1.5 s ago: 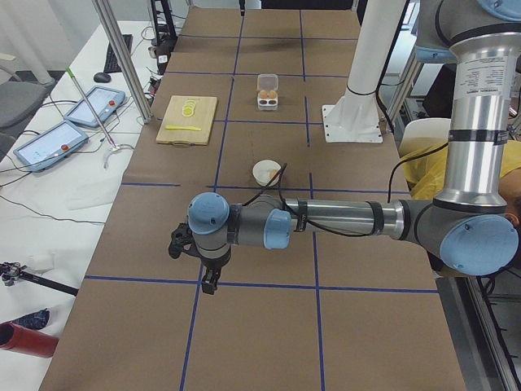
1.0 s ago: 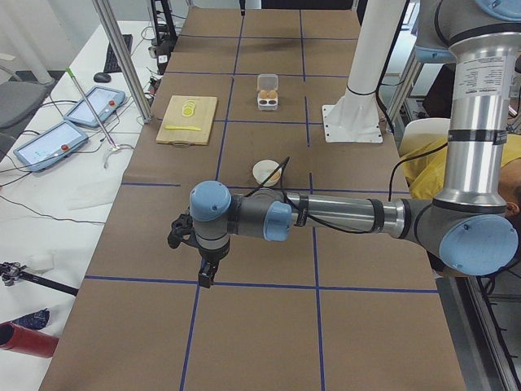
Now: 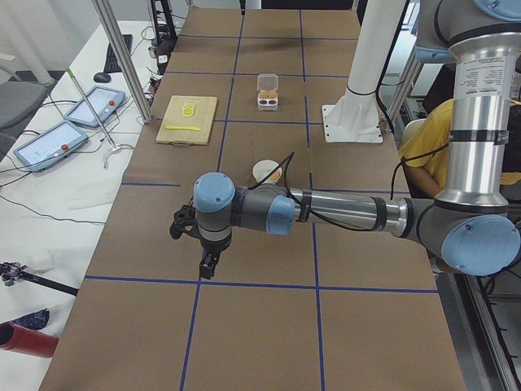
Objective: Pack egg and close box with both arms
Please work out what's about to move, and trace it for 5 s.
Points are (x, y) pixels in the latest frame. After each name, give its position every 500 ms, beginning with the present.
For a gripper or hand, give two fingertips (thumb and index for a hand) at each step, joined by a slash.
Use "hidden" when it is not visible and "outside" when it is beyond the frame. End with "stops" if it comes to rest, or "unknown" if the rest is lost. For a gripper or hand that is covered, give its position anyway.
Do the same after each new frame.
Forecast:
human hand on the left: outside outside outside outside outside (458, 229)/(455, 238) (459, 230)/(456, 239) (457, 232)/(453, 241) (450, 234)/(447, 243) (442, 233)/(439, 242) (443, 231)/(439, 240)
human hand on the right: outside outside outside (452, 232)/(456, 237) (447, 232)/(449, 238) (441, 232)/(441, 239) (441, 233)/(440, 240) (437, 233)/(436, 240) (429, 233)/(429, 239) stops
robot's left gripper: (211, 274)/(223, 246) (214, 256)/(226, 229) (230, 215)/(232, 191) (247, 179)/(241, 159) (260, 164)/(248, 149) (267, 167)/(257, 152) (273, 172)/(265, 158) (271, 176)/(264, 164) stops

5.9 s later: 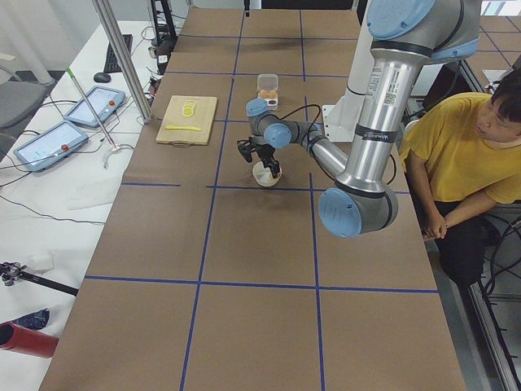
brown egg: (274, 174) (273, 175) (273, 175) (272, 175) (272, 175) (271, 175) (271, 174) (271, 172) (272, 170) (270, 162) (262, 139)
human hand on the right: (426, 232)/(424, 239) (426, 233)/(424, 240) (426, 233)/(424, 240) (426, 234)/(425, 242) (433, 230)/(433, 237) (471, 203)/(474, 203) (508, 175)/(516, 169) (478, 203)/(484, 203) (449, 230)/(452, 238) (427, 250)/(429, 262) (427, 248)/(429, 259)
robot's left gripper: (275, 178)/(267, 168) (276, 178)/(269, 168) (276, 178)/(269, 170) (276, 178)/(269, 170) (276, 179)/(269, 172) (276, 179)/(271, 172) (277, 178)/(270, 170) (277, 178)/(271, 170) (277, 177)/(273, 171) (277, 169)/(272, 163) (270, 147)/(265, 141)

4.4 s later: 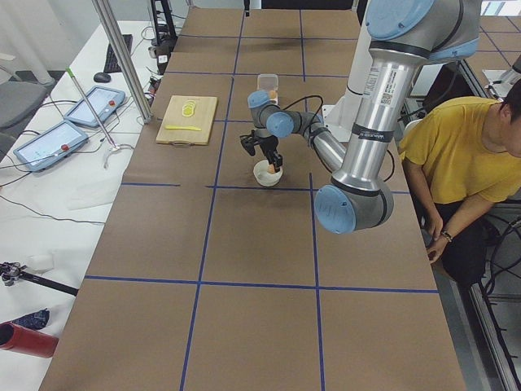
brown egg: (272, 169) (264, 146) (256, 123) (255, 109) (261, 102) (265, 99) (268, 99) (270, 100) stops
robot's left gripper: (278, 172)/(273, 166) (272, 155)/(267, 149) (263, 126)/(259, 120) (255, 109)/(253, 101) (263, 104)/(263, 96) (267, 99)/(268, 91) (269, 100)/(270, 93) (271, 101)/(272, 93) stops

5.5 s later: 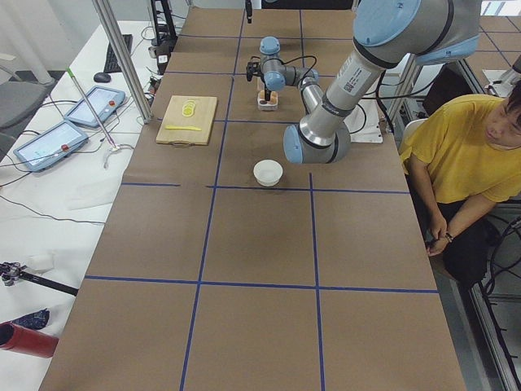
robot's left gripper: (269, 101)/(270, 88) (253, 110)/(256, 97) (227, 128)/(233, 115) (213, 148)/(221, 135) (211, 153)/(220, 140) (211, 153)/(220, 140) (208, 163)/(219, 150) (197, 195)/(211, 180) (182, 240)/(201, 221) (180, 275)/(200, 251) (191, 290)/(207, 263)
robot's right gripper: (250, 23)/(249, 18) (248, 35)/(248, 31) (256, 52)/(256, 51) (266, 74)/(266, 74) (262, 80)/(262, 80) (262, 83)/(262, 83) (257, 72)/(257, 72) (251, 46)/(251, 46) (253, 27)/(252, 23) (252, 11)/(251, 4) (254, 16)/(252, 9)

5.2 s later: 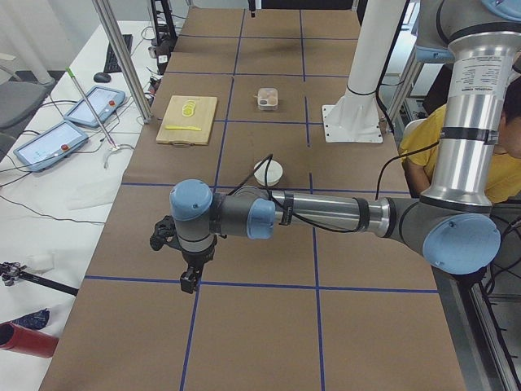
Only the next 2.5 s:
robot's left gripper: (194, 288)/(209, 260) (201, 282)/(214, 255) (193, 285)/(209, 257) (192, 278)/(208, 251) stops

